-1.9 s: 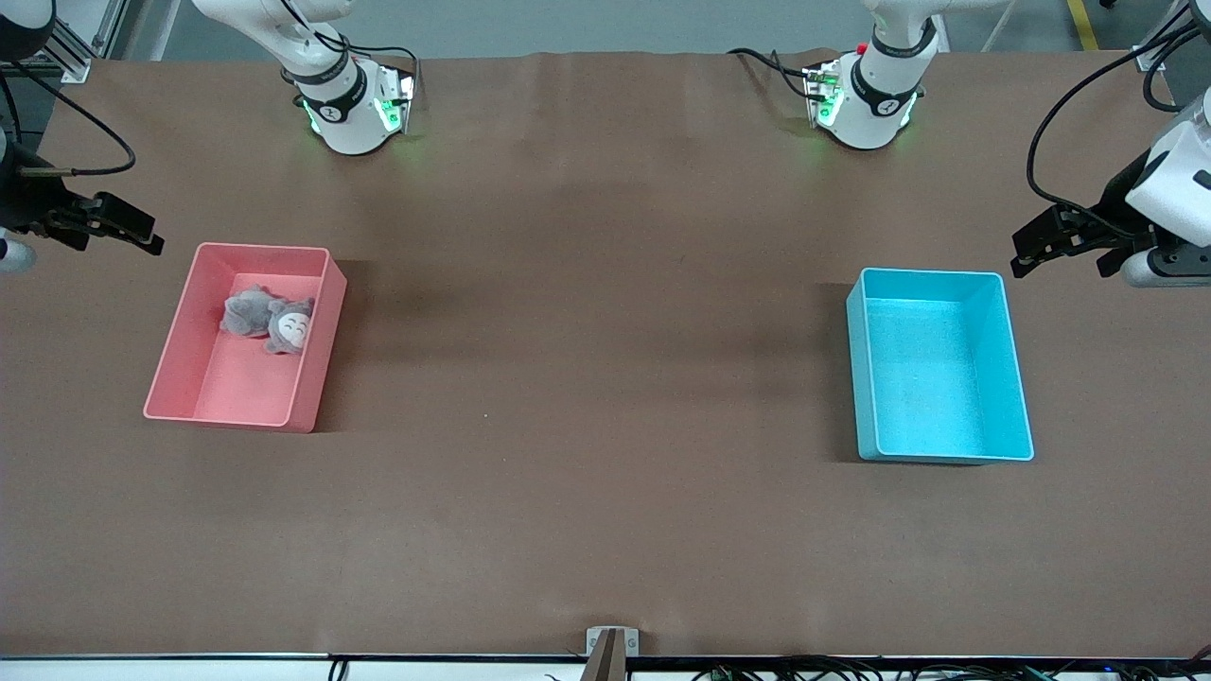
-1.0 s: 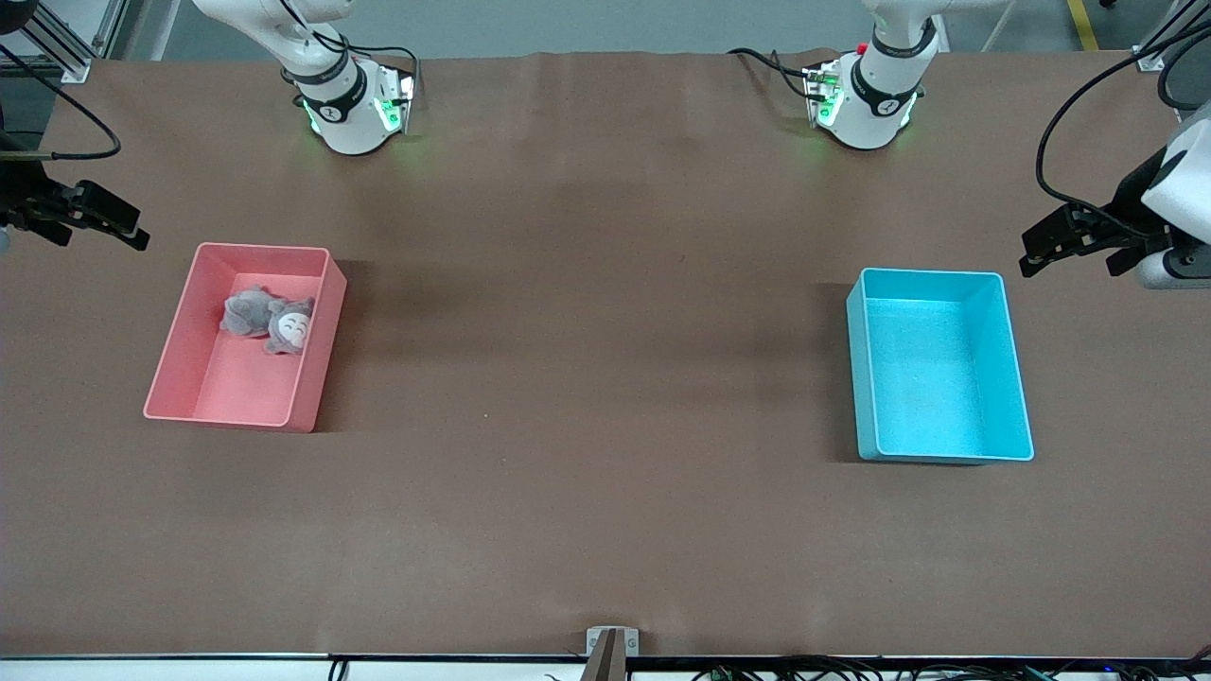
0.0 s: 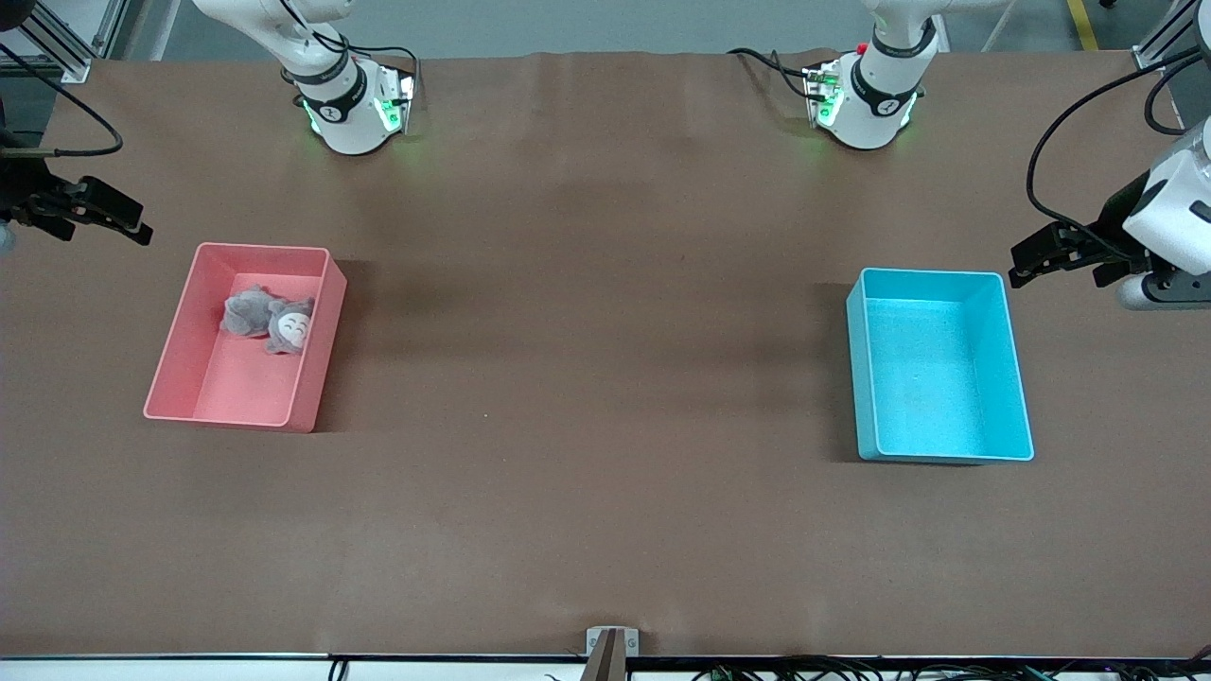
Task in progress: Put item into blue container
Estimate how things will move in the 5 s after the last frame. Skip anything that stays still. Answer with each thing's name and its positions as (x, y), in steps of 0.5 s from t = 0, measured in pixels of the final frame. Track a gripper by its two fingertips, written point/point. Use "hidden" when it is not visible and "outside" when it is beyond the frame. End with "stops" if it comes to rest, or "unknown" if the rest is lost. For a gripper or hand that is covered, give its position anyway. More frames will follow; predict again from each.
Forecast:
robot's left gripper: (1015, 282)/(1093, 280) (1015, 282)/(1092, 280) (1015, 282)/(1092, 280) (1015, 282)/(1092, 280) (1015, 282)/(1092, 280) (1015, 282)/(1092, 280) (1015, 282)/(1093, 280) (1015, 283)/(1092, 281) (1014, 284)/(1091, 283) (1013, 287)/(1089, 286) (983, 293)/(1052, 292)

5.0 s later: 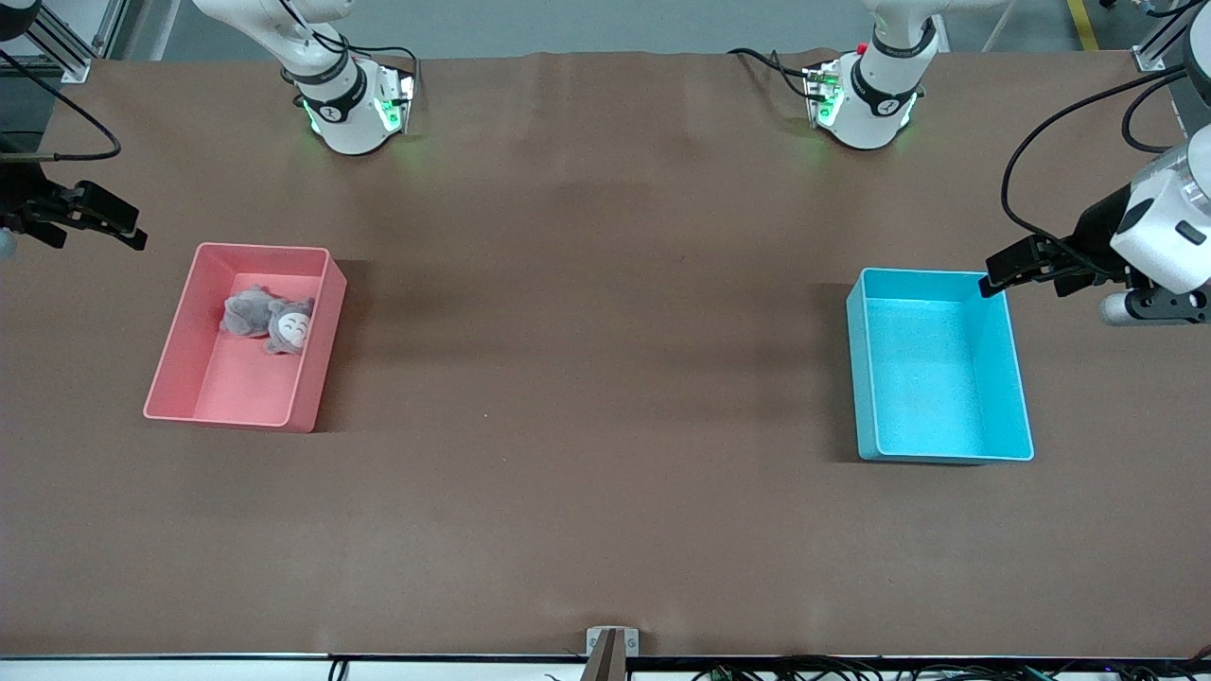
robot's left gripper: (985, 291)/(1054, 290) (921, 307)/(986, 294) (807, 332)/(863, 299) (708, 356)/(756, 318) (707, 368)/(756, 331) (809, 385)/(867, 354) (852, 377)/(915, 351) (856, 375)/(920, 349) (859, 365)/(924, 341) (873, 367)/(939, 345) (871, 365)/(937, 343)
robot's right gripper: (67, 242)/(141, 244) (67, 241)/(141, 243) (69, 240)/(143, 241) (70, 239)/(144, 241) (82, 268)/(153, 270) (101, 318)/(167, 323) (103, 322)/(168, 327) (108, 324)/(172, 330) (109, 322)/(173, 328) (104, 310)/(169, 317) (80, 294)/(149, 301)

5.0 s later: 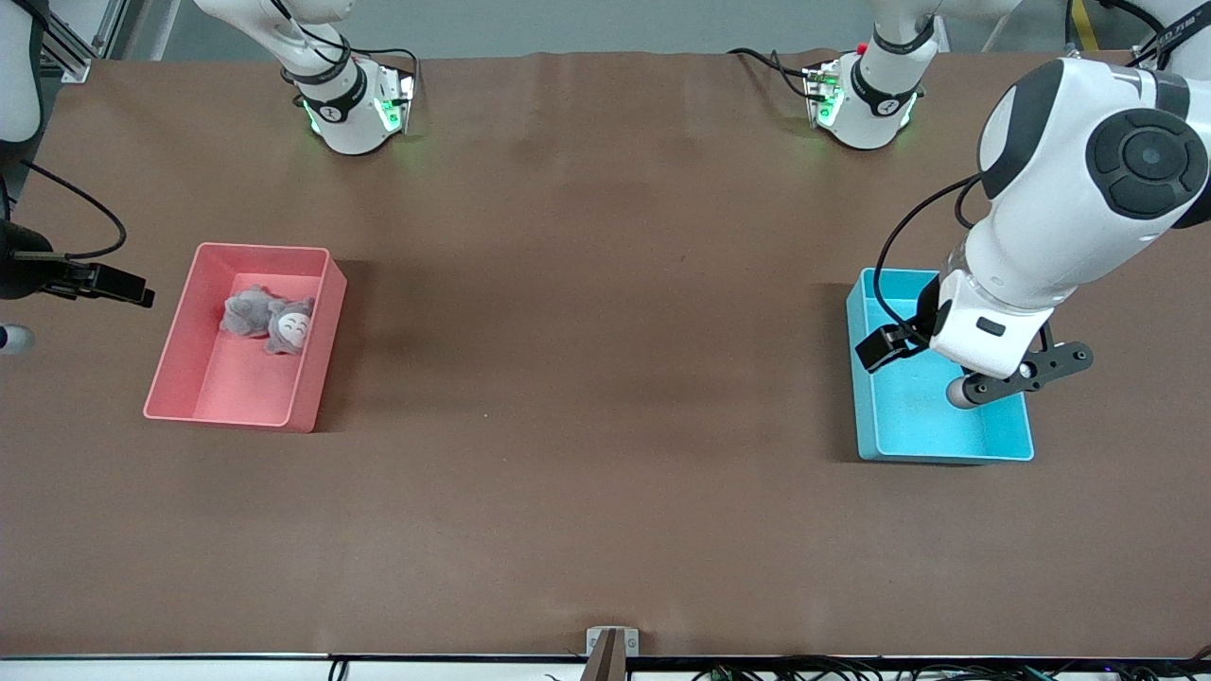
grey plush toy with white face: (288, 327) (288, 327) (288, 327) (288, 327) (288, 327) (286, 326) (283, 324) (228, 320) (254, 327) (371, 341) (508, 356)
robot's left gripper: (871, 365)/(937, 343) (866, 364)/(932, 343) (860, 363)/(926, 342) (851, 366)/(916, 343) (841, 371)/(904, 347) (841, 375)/(904, 350) (841, 375)/(904, 350) (840, 374)/(902, 348) (818, 366)/(879, 339) (793, 358)/(849, 328) (746, 363)/(793, 329)
robot's right gripper: (80, 293)/(149, 300) (123, 309)/(185, 316) (210, 315)/(259, 323) (248, 305)/(291, 316) (265, 309)/(305, 321) (277, 312)/(304, 321) (286, 315)/(296, 318) (224, 309)/(236, 313) (243, 310)/(255, 316) (392, 326)/(403, 334) (524, 344)/(532, 354)

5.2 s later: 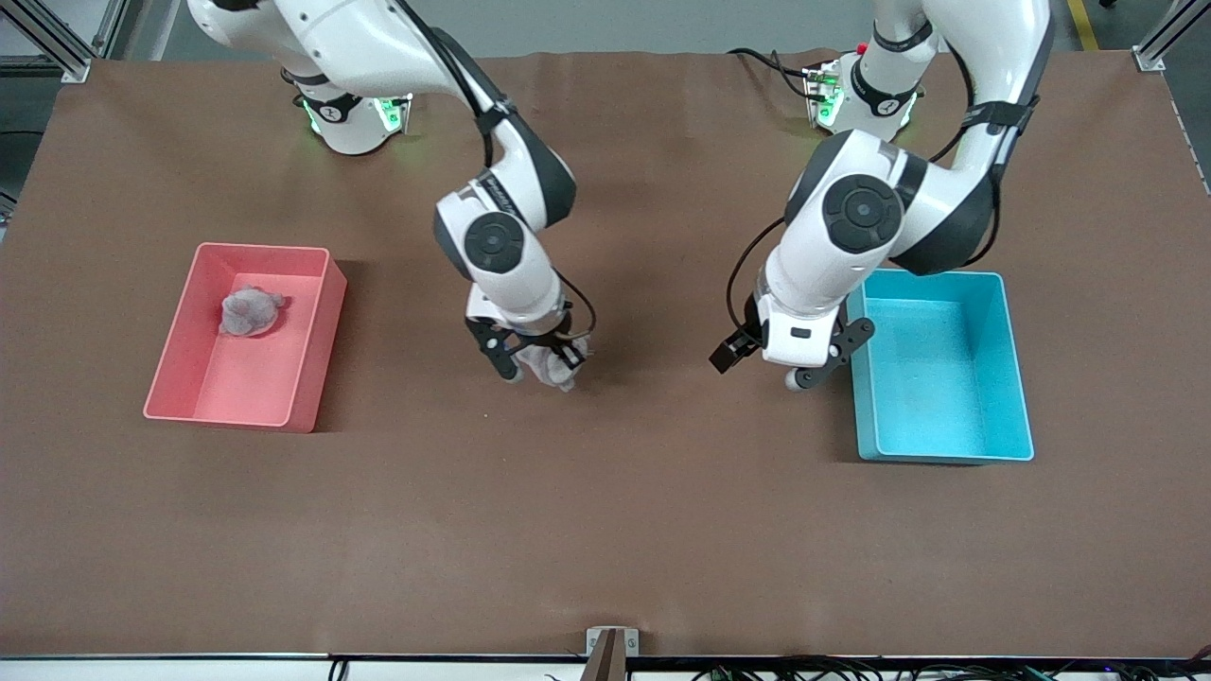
grey plush toy with white face: (554, 361) (584, 376) (593, 384) (594, 384) (594, 384) (594, 384) (643, 390) (732, 400) (858, 386) (936, 379) (936, 381)
plain grey plush toy: (250, 312) (250, 312) (250, 312) (250, 312) (250, 312) (250, 312) (250, 312) (250, 312) (246, 310) (249, 306) (343, 318)
robot's left gripper: (725, 363)/(769, 328) (691, 367)/(725, 328) (660, 370)/(689, 330) (623, 392)/(644, 352) (581, 391)/(602, 352) (581, 386)/(597, 355) (593, 390)/(599, 378) (699, 405)/(703, 397) (860, 381)/(865, 375) (941, 376)/(947, 372) (940, 393)/(969, 372)
robot's right gripper: (560, 348)/(568, 358) (596, 365)/(602, 376) (571, 352)/(599, 389) (422, 346)/(470, 376) (258, 332)/(312, 346) (204, 327)/(252, 333) (218, 314)/(263, 320) (228, 314)/(266, 320) (241, 318)/(254, 320) (215, 314)/(229, 317) (325, 327)/(338, 334)

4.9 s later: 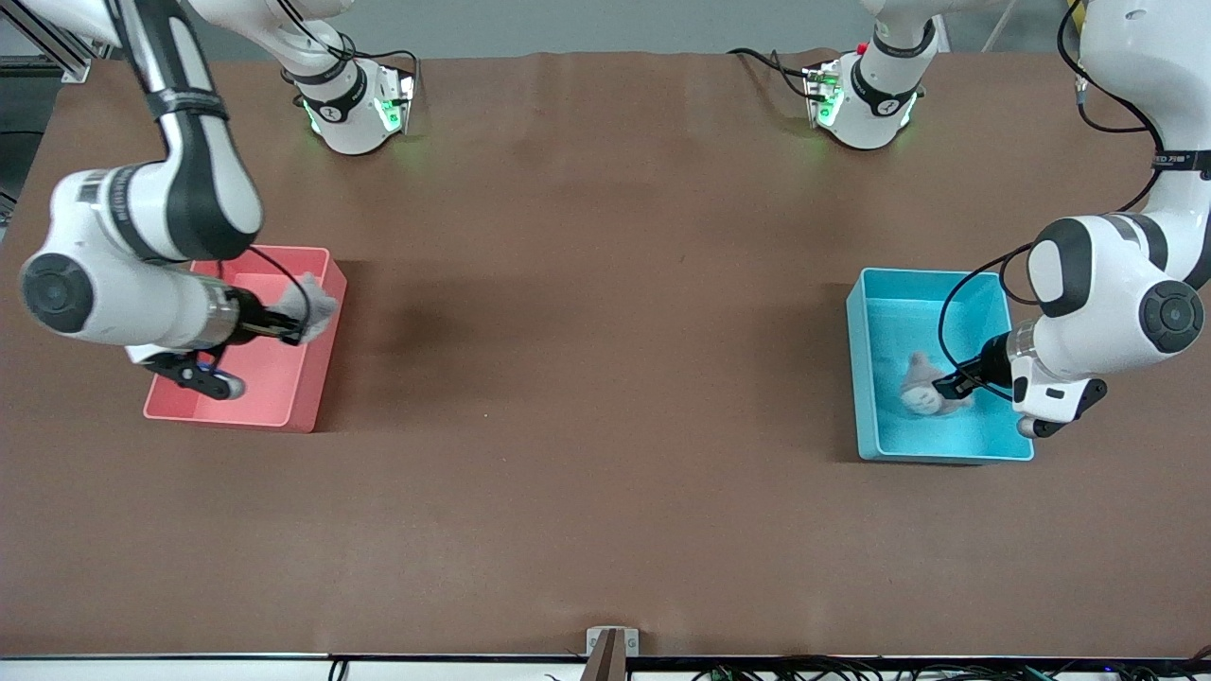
plain grey plush toy: (305, 310) (465, 344) (564, 369) (596, 377) (601, 381) (605, 386) (616, 395) (628, 403) (761, 399) (900, 388) (921, 396)
robot's left gripper: (939, 387)/(962, 371) (956, 386)/(1004, 357) (819, 372)/(870, 341) (694, 392)/(735, 357) (637, 399)/(671, 363) (592, 401)/(618, 366) (595, 395)/(611, 373) (617, 404)/(623, 394) (759, 407)/(769, 396) (904, 393)/(915, 385) (951, 401)/(974, 384)
robot's right gripper: (289, 322)/(304, 328) (446, 352)/(457, 362) (557, 373)/(566, 384) (578, 376)/(593, 396) (546, 376)/(578, 414) (403, 377)/(454, 404) (230, 366)/(293, 375) (141, 336)/(207, 341) (116, 335)/(183, 341) (106, 320)/(173, 326) (90, 314)/(158, 322)

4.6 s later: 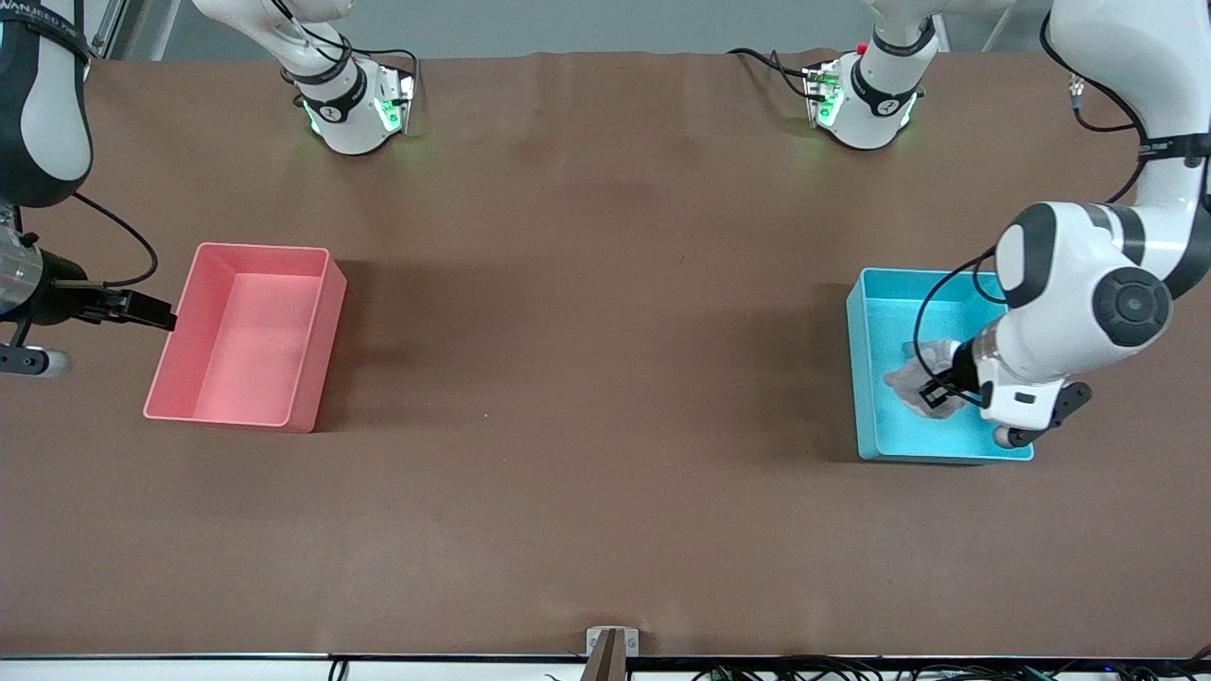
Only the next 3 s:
plain grey plush toy: (925, 386) (920, 398) (914, 411) stops
robot's left gripper: (923, 393)/(935, 385) (964, 406)/(993, 384) (1022, 399)/(1082, 374) (1063, 322)/(1138, 309) (1050, 248)/(1131, 239) (1029, 220)/(1110, 212) (1029, 220)/(1110, 215)
robot's right gripper: (103, 317)/(170, 324) (82, 313)/(151, 320) (74, 298)/(145, 306) (81, 290)/(151, 297) (78, 257)/(149, 263) (79, 246)/(149, 252) (72, 244)/(143, 250)

